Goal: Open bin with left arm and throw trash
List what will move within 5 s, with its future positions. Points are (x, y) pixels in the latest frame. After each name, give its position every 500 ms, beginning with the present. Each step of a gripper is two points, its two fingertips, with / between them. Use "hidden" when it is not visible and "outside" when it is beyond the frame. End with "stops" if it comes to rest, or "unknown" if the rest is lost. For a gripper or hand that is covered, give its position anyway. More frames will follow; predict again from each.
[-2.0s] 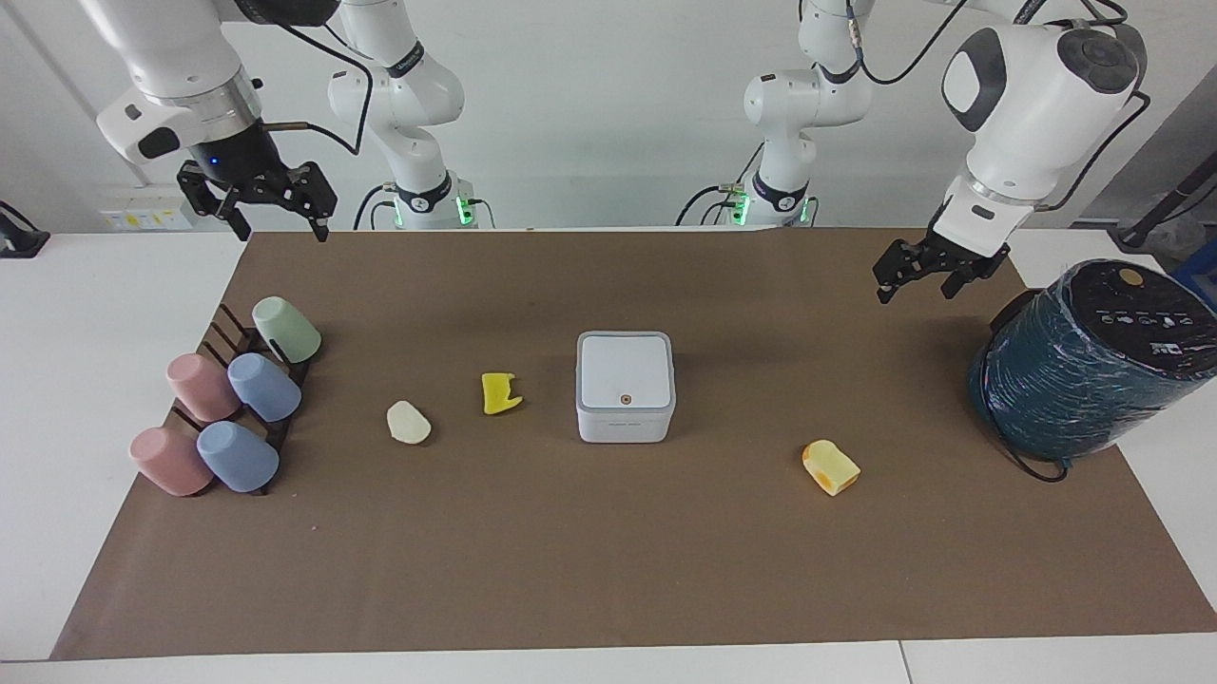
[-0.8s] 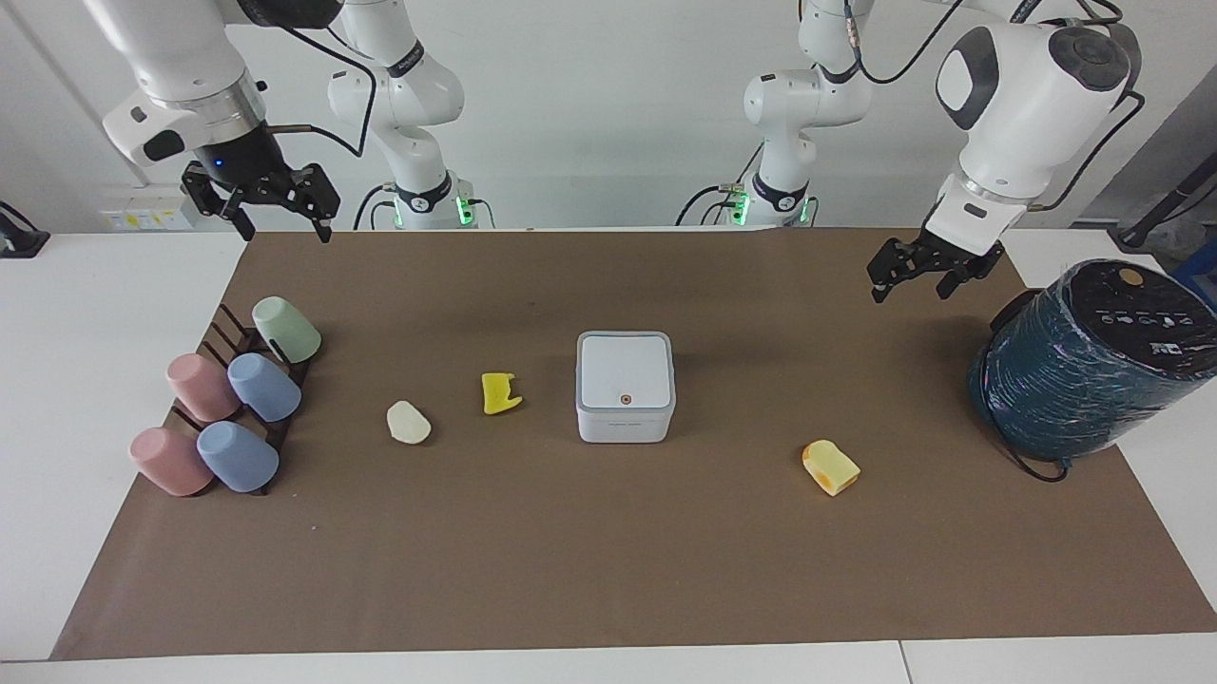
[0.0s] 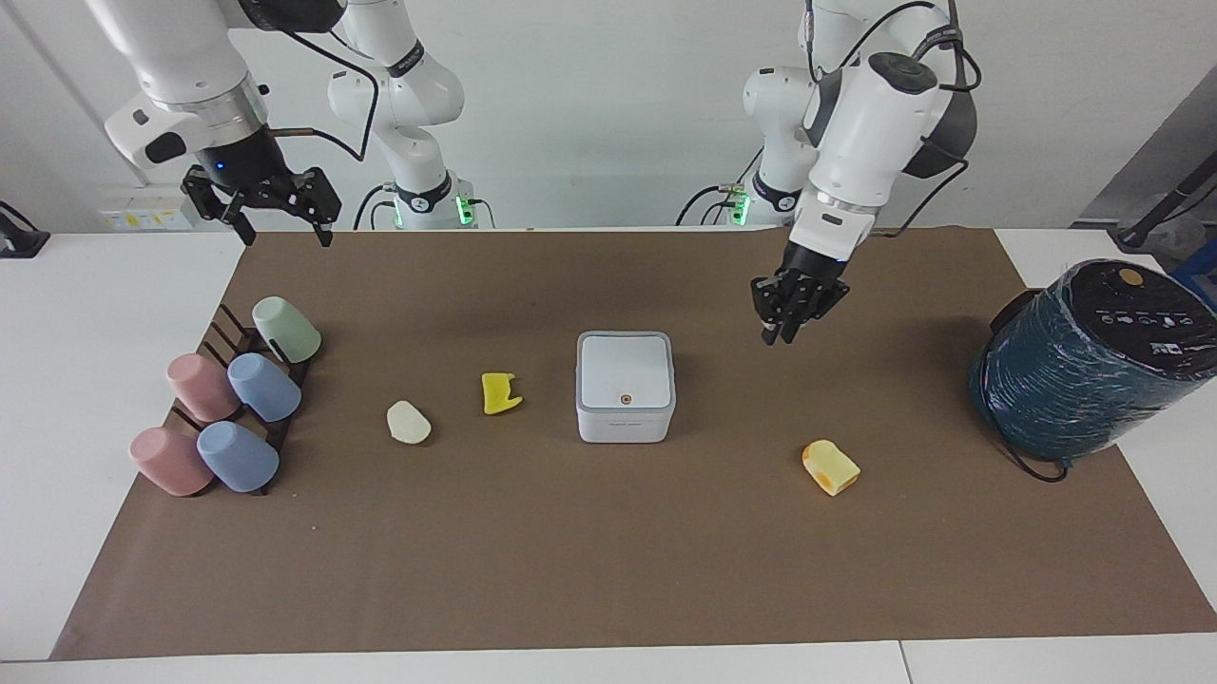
off-white food scrap: (407, 422) (407, 422) (407, 422) (407, 422) (407, 422) (407, 422) (409, 417) (413, 405) (479, 375) (570, 359) (614, 369)
robot's left gripper: (769, 342)/(786, 340) (665, 349)/(678, 348) (647, 367)/(652, 367) (639, 385)/(643, 385) (630, 390)/(633, 390) (624, 393)/(629, 393) (677, 409)/(683, 408) (776, 430)/(784, 429) (801, 438)/(842, 430) (806, 467)/(848, 457) (811, 466)/(831, 461)
robot's right gripper: (253, 240)/(325, 242) (254, 241)/(325, 243) (256, 242)/(327, 243) (268, 293)/(338, 291) (349, 396)/(411, 382) (392, 442)/(444, 416) (397, 439)/(437, 414) (404, 420)/(416, 414) (473, 374)/(480, 373) (593, 369)/(599, 369) (616, 378)/(632, 377)

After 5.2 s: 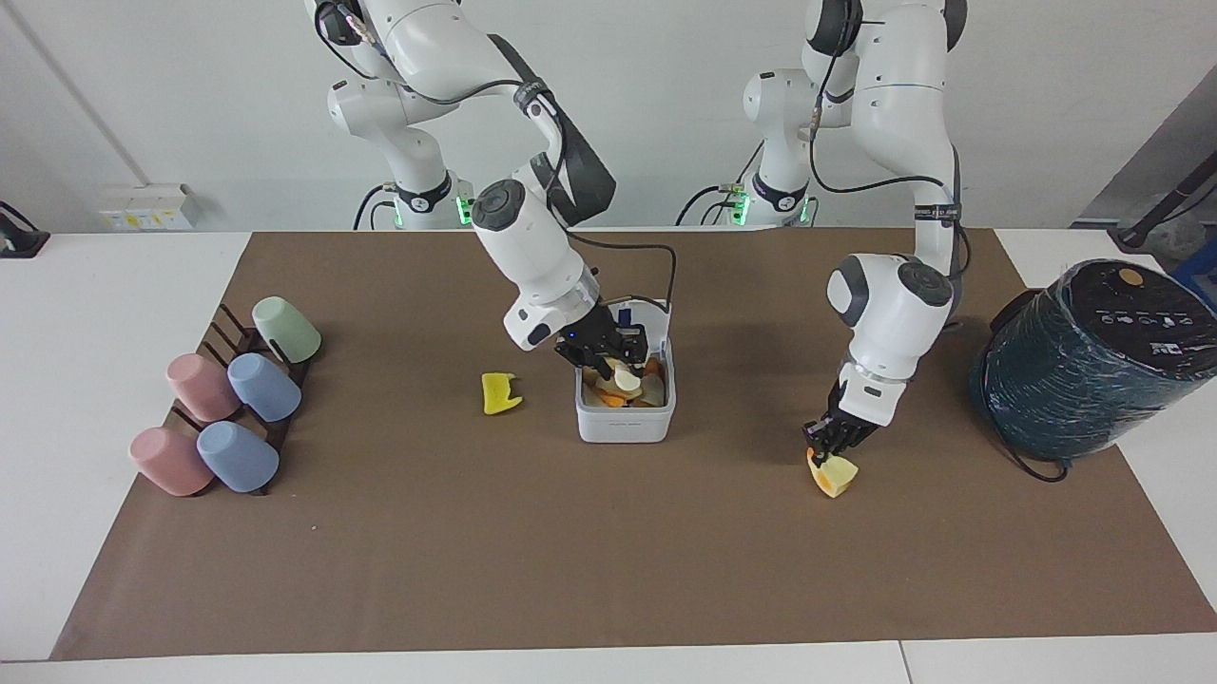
off-white food scrap: (622, 374) (628, 372) (648, 393) stops
bright yellow peel scrap: (500, 393) (500, 393) (500, 393) (500, 393) (500, 393) (499, 396) (515, 372) (556, 376) (627, 373) (621, 385) (604, 389)
pale yellow-orange food chunk: (831, 471) (830, 475) (723, 417) (643, 361) (643, 356) (650, 369) stops
robot's left gripper: (818, 467)/(826, 465) (799, 459)/(803, 458) (713, 410)/(717, 410) (629, 352)/(638, 352) (608, 343)/(656, 342) (606, 334)/(664, 333) (739, 323)/(796, 316) (931, 293)/(992, 282) (946, 293)/(1010, 282) (945, 305)/(1009, 294) (947, 304)/(1011, 293)
robot's right gripper: (608, 378)/(638, 376) (593, 371)/(645, 367) (512, 399)/(569, 392) (443, 412)/(495, 397) (462, 407)/(498, 396) (488, 402)/(489, 402) (505, 377)/(507, 376) (606, 373)/(607, 373) (617, 374)/(620, 374) (575, 385)/(617, 381) (452, 387)/(515, 388)

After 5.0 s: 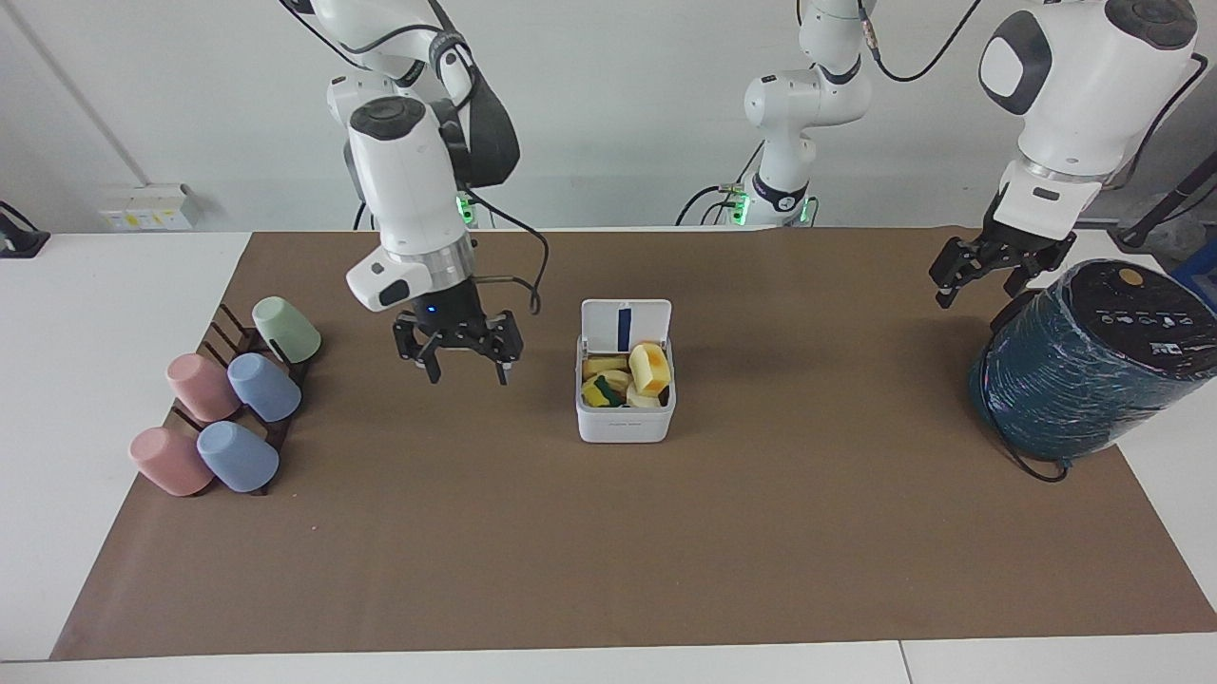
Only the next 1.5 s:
robot's right gripper: (440, 381)/(504, 382) (321, 296)/(388, 302) (262, 232)/(330, 242) (266, 231)/(334, 241)

